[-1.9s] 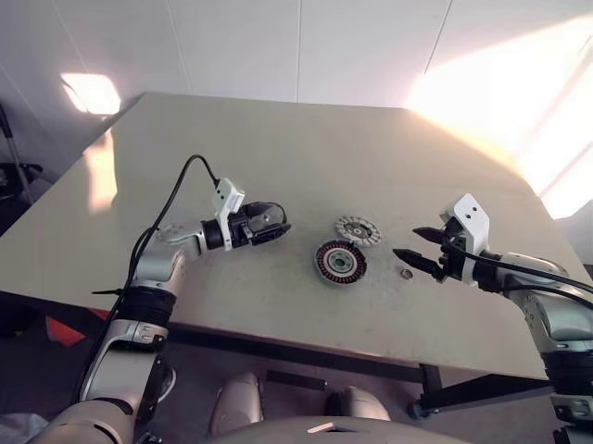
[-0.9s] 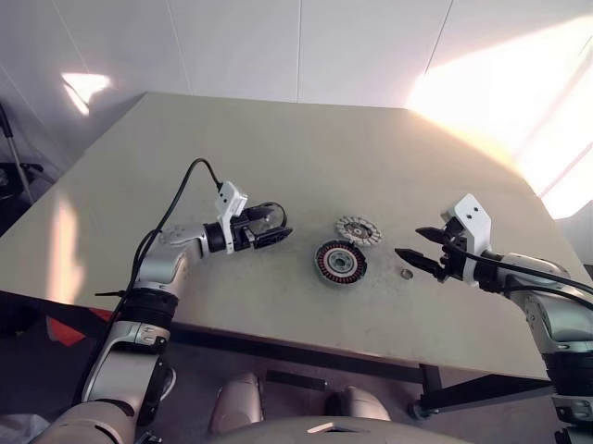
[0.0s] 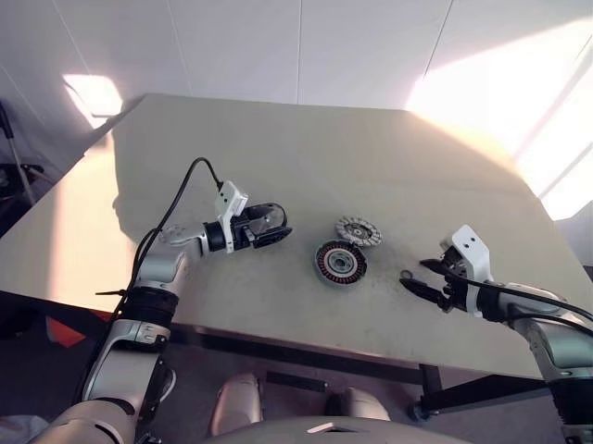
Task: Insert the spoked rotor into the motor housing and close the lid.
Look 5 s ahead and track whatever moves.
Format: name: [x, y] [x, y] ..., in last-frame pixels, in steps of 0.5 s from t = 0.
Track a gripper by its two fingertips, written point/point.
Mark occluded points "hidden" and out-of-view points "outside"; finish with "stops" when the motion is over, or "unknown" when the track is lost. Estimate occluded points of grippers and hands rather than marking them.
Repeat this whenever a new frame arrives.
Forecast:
small metal ring: [406, 274] [409, 266] [359, 246] [345, 258] [341, 263] [342, 265] [343, 265] [340, 265] [343, 266] [347, 267] [348, 267]
spoked rotor: [266, 222] [266, 222] [266, 222] [266, 222] [266, 222] [266, 222] [266, 222] [266, 222] [266, 222] [275, 223] [296, 233]
left gripper: [293, 228]/[275, 208] [293, 228]/[275, 207] [293, 228]/[274, 207] [291, 228]/[273, 208] [290, 229]/[270, 209] [289, 228]/[270, 209] [289, 228]/[270, 209] [288, 228]/[269, 209] [276, 216]/[263, 208] [279, 211]/[274, 205] [292, 214]/[290, 209]
right gripper: [399, 279]/[419, 262] [404, 269]/[412, 263] [354, 251]/[363, 242] [342, 261]/[350, 253] [337, 267]/[345, 257] [335, 271]/[349, 252] [341, 260]/[346, 255] [335, 265]/[339, 261] [341, 234]/[346, 231] [346, 227]/[350, 224] [348, 227]/[353, 223]

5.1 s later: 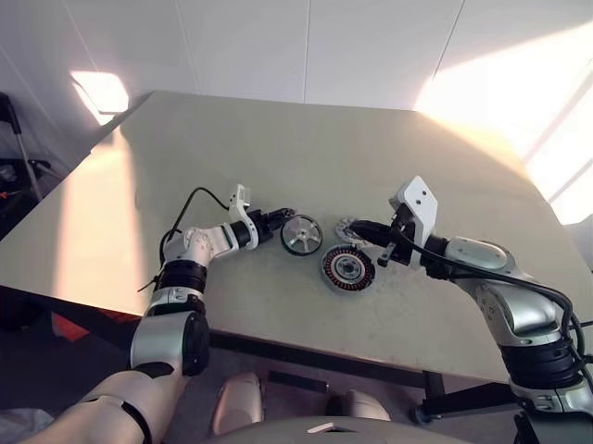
spoked rotor: [301, 235] [301, 232] [301, 231] [313, 230] [333, 246] [346, 260] [348, 262] [348, 264] [347, 269] stops
left gripper: [295, 216]/[293, 210] [293, 228]/[291, 222] [291, 224]/[290, 218] [301, 222]/[299, 216] [321, 235]/[320, 229] [335, 248]/[333, 241] [337, 250]/[336, 244] [331, 244]/[335, 232] [302, 234]/[308, 220] [294, 225]/[302, 213] [287, 219]/[293, 213]
right gripper: [348, 227]/[353, 223] [351, 223]/[355, 219] [368, 220]/[371, 217] [404, 217]/[407, 214] [424, 219]/[427, 215] [435, 220]/[438, 217] [435, 222]/[437, 218] [424, 222]/[427, 219] [378, 224]/[381, 220] [353, 253]/[356, 250] [370, 243]/[372, 239]

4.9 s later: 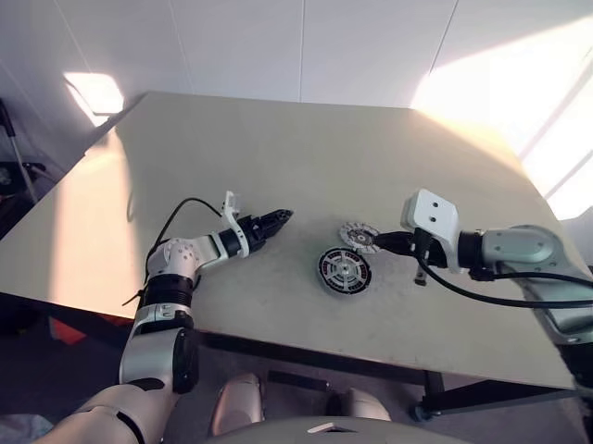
spoked rotor: [345, 270] [340, 268] [338, 266] [336, 266] [333, 266] [332, 252] [330, 249] [329, 246] [330, 245] stops
round motor housing: [344, 272] [340, 271] [338, 269] [336, 269] [333, 269] [332, 255] [330, 252] [329, 249] [330, 248] stops
round grey lid: [361, 238] [357, 235] [355, 234] [352, 232] [352, 234] [357, 249] [363, 257] [369, 266] [375, 274] [380, 277] [379, 269]
left gripper: [286, 219]/[293, 212] [290, 220]/[295, 216] [283, 224]/[286, 219] [284, 225]/[288, 220] [284, 225]/[288, 220] [283, 225]/[286, 220] [284, 225]/[288, 220] [286, 225]/[290, 220] [289, 226]/[293, 221] [295, 230]/[299, 225] [294, 232]/[297, 227]
right gripper: [372, 241]/[373, 238] [365, 247]/[367, 244] [359, 255]/[361, 253] [353, 251]/[355, 248] [346, 253]/[347, 249] [346, 265]/[347, 260] [351, 245]/[353, 238] [356, 224]/[359, 215] [379, 239]/[383, 230] [380, 307]/[392, 299] [371, 306]/[383, 299]

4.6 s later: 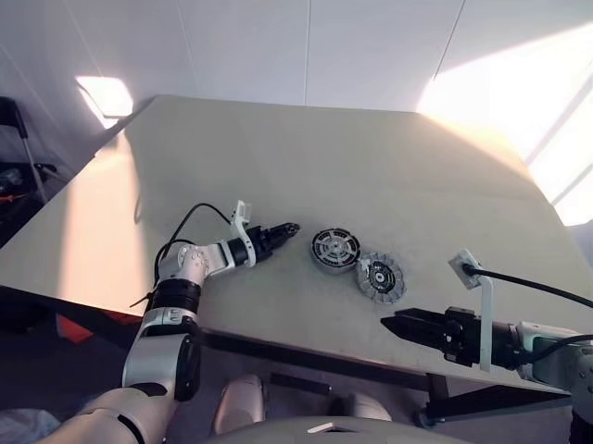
round grey lid: [381, 277] [379, 267] [377, 257] [376, 248] [379, 243] [353, 215] [339, 228] [340, 225] stops
right gripper: [380, 321]/[394, 313] [369, 302]/[380, 296] [358, 282]/[367, 279] [356, 263]/[362, 259] [368, 242]/[372, 235] [347, 206]/[352, 203] [334, 235]/[354, 218] [317, 229]/[345, 212] [323, 217]/[347, 204] [328, 220]/[355, 206] [329, 226]/[352, 211]

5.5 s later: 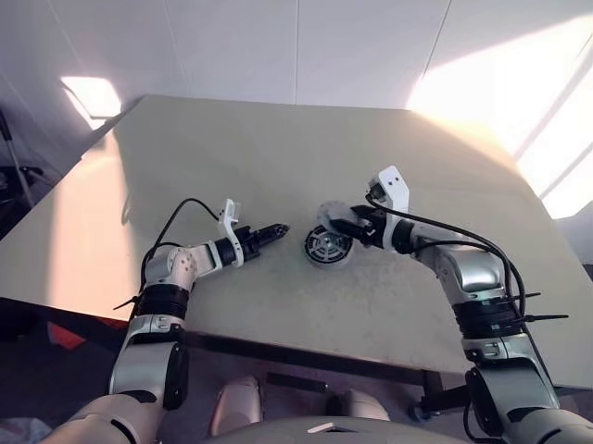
spoked rotor: [328, 244] [337, 257] [338, 260] [339, 262] [340, 263] [340, 264] [343, 267] [342, 267] [340, 267] stops
round motor housing: [328, 247] [337, 260] [338, 263] [339, 264] [340, 266] [340, 267] [343, 270] [342, 270] [340, 270] stops
round grey lid: [339, 219] [344, 249] [343, 256] [342, 260] [343, 262] [344, 263] [346, 267] [345, 267] [342, 267] stops
left gripper: [285, 231]/[289, 227] [284, 231]/[288, 225] [284, 230]/[288, 225] [284, 231]/[288, 226] [284, 233]/[287, 228] [284, 235]/[287, 229] [288, 237]/[291, 232] stops
right gripper: [329, 221]/[350, 207] [335, 255]/[352, 233] [334, 265]/[348, 239] [334, 270]/[346, 243] [335, 273]/[347, 245] [336, 274]/[347, 246] [339, 277]/[349, 249] [339, 278]/[349, 250] [336, 278]/[346, 250] stops

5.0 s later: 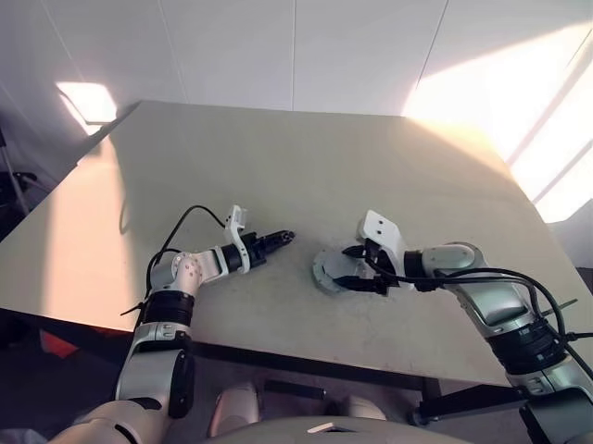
round motor housing: [336, 272] [335, 271] [332, 269] [330, 267] [330, 264] [334, 268] [334, 265] [334, 265] [324, 264] [309, 270] [304, 267]
round grey lid: [338, 269] [337, 268] [335, 266] [333, 264] [333, 260] [335, 265] [335, 262] [335, 262] [325, 260] [309, 267] [304, 264]
left gripper: [292, 239]/[295, 233] [303, 245]/[306, 240] [315, 254]/[318, 248] [326, 262]/[330, 256] [325, 259]/[329, 254] [325, 251]/[328, 246] [328, 254]/[332, 250] [323, 253]/[326, 248] [315, 246]/[318, 241] [314, 242]/[317, 237] [313, 235]/[317, 229]
right gripper: [333, 280]/[342, 252] [331, 278]/[340, 250] [329, 276]/[338, 249] [327, 274]/[336, 247] [325, 270]/[338, 241] [335, 241]/[352, 213] [355, 216]/[359, 212] [352, 260]/[358, 256] [327, 247]/[334, 244] [315, 263]/[321, 260] [317, 263]/[323, 259]

